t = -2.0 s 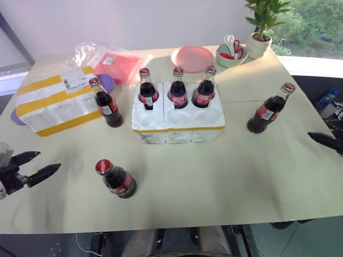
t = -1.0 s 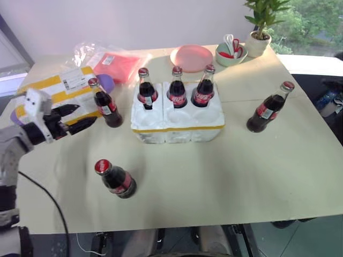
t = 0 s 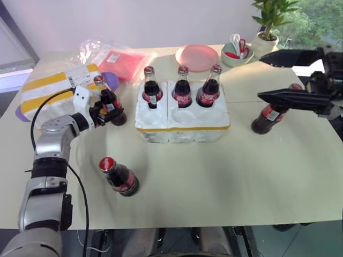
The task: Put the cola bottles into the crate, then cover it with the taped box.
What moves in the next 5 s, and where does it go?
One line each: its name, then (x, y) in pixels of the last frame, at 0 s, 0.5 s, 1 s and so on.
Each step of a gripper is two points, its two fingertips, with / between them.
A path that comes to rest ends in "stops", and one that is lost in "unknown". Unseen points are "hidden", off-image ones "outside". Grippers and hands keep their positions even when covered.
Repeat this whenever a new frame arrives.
glass cola bottle: (111, 103) (124, 97) (140, 89) (158, 83) (176, 87) (178, 88) (185, 105) stops
left gripper: (111, 101)/(124, 109) (126, 96)/(137, 105) (144, 90)/(154, 101) (162, 85)/(172, 97) (180, 90)/(189, 103) (181, 88)/(191, 100) (179, 89)/(190, 111) (139, 114)/(150, 138) (99, 139)/(109, 166) (92, 155)/(104, 184) (116, 162)/(128, 193)
right gripper: (259, 59)/(257, 95) (257, 63)/(253, 97) (255, 66)/(250, 99) (254, 68)/(247, 100) (252, 69)/(244, 101) (255, 67)/(245, 100) (256, 65)/(245, 97) (249, 67)/(243, 99) (243, 69)/(241, 100) (237, 76)/(240, 108) (235, 79)/(243, 113)

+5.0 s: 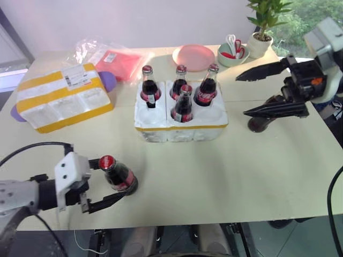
glass cola bottle: (120, 176) (117, 168) (122, 133) (139, 107) (148, 102) (151, 107) stops
glass cola bottle: (271, 111) (271, 111) (271, 111) (271, 111) (271, 111) (271, 111) (271, 111) (272, 111) (273, 111) (273, 108) (248, 79)
left gripper: (116, 162)/(128, 193) (125, 156)/(134, 177) (131, 124)/(140, 141) (145, 102)/(154, 116) (150, 96)/(158, 113) (149, 100)/(153, 123) (143, 108)/(143, 138) (153, 110)/(159, 138) (158, 111)/(162, 139) (158, 105)/(163, 135) (160, 107)/(166, 136)
right gripper: (235, 79)/(243, 113) (236, 75)/(241, 108) (236, 76)/(238, 108) (238, 80)/(236, 112) (239, 81)/(235, 112) (254, 92)/(246, 120) (286, 115)/(269, 133) (292, 116)/(270, 119) (277, 107)/(259, 110) (273, 100)/(255, 104) (240, 73)/(223, 78)

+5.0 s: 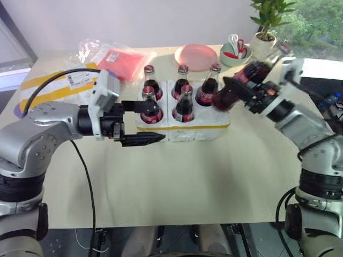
glass cola bottle: (248, 79) (224, 94) (210, 104) (209, 105) (213, 106) stops
left gripper: (160, 107)/(166, 136) (158, 106)/(165, 135) (133, 112)/(142, 135) (26, 134)/(46, 137) (29, 117)/(43, 126) (29, 111)/(41, 121) (30, 108)/(41, 118) (30, 107)/(39, 117) (29, 107)/(38, 117) (30, 106)/(39, 116) (32, 105)/(38, 112)
right gripper: (240, 73)/(223, 78) (219, 85)/(204, 96) (219, 89)/(204, 102) (258, 72)/(246, 91) (255, 71)/(243, 89) (282, 63)/(266, 81) (286, 63)/(269, 80) (281, 65)/(265, 81) (274, 67)/(259, 83) (275, 65)/(259, 81) (279, 65)/(263, 82)

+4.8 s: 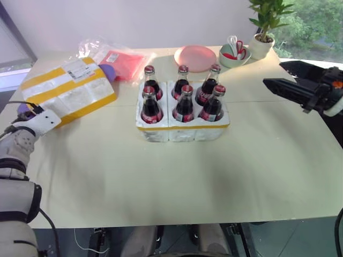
foam box with yellow tape and purple handles: (68, 93) (69, 93) (71, 111) (75, 117) (78, 116) (81, 115) (83, 111) (85, 105) (84, 58) (134, 31) (177, 51)
left gripper: (32, 105)/(39, 113) (32, 105)/(36, 111) (27, 125)/(31, 131) (30, 133)/(33, 138) (32, 131)/(39, 138) (32, 127)/(45, 135) (39, 124)/(47, 132) (47, 119)/(51, 125) (32, 67)/(36, 73) (66, 32)/(69, 38) (111, 49)/(114, 55)
right gripper: (279, 64)/(263, 81) (279, 68)/(263, 85) (266, 75)/(252, 93) (256, 83)/(247, 107) (251, 90)/(244, 116) (250, 90)/(243, 117) (254, 88)/(246, 115) (254, 92)/(248, 117) (256, 88)/(248, 113) (257, 89)/(247, 114) (258, 90)/(247, 114)

